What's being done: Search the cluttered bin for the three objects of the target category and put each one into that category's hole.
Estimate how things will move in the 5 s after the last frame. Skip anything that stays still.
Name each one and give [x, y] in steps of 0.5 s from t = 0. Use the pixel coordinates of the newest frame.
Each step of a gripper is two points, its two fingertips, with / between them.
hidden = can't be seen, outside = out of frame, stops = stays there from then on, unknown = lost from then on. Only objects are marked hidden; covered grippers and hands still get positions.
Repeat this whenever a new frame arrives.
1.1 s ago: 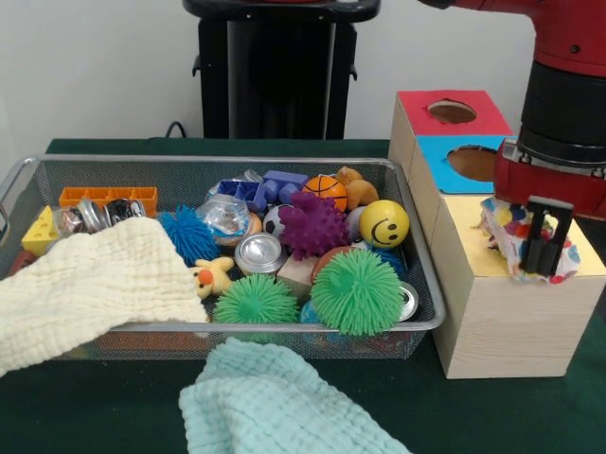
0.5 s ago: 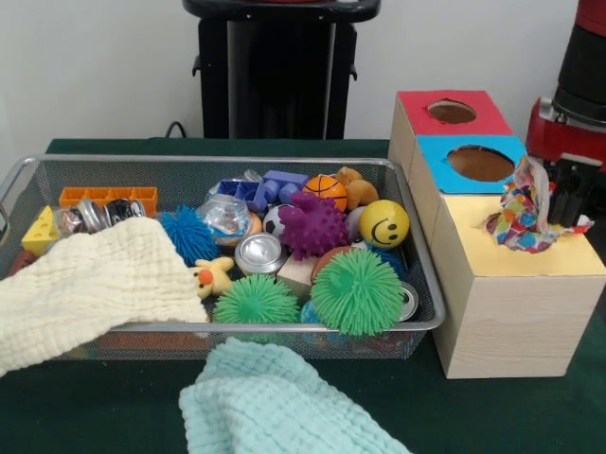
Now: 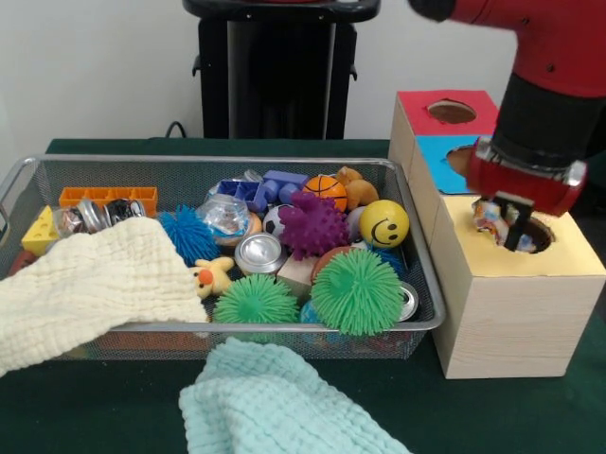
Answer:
colorful crumpled plastic bag: [505, 230] [501, 257] [500, 263] [502, 262] [503, 261] [503, 260] [502, 251] [500, 225] [500, 201] [507, 201] [507, 201]
gripper: [499, 251]/[499, 251] [483, 290]/[483, 290] [489, 297]/[489, 297] [488, 296]/[488, 296] [487, 296]/[487, 296] [486, 294]/[486, 294] [484, 284]/[484, 284] [490, 245]/[490, 245] [495, 168]/[495, 168] [490, 135]/[490, 135] [480, 135]/[480, 135]

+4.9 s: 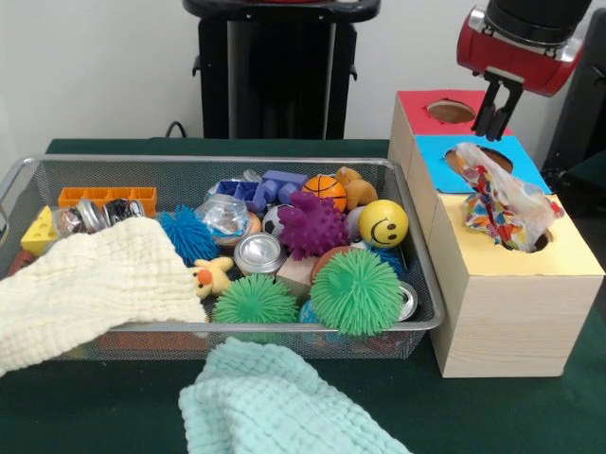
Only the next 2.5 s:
gripper: [480, 135]/[480, 135] [480, 163]/[480, 163] [480, 181]/[480, 181] [479, 184]/[479, 184] [492, 185]/[492, 185] [511, 196]/[511, 196]

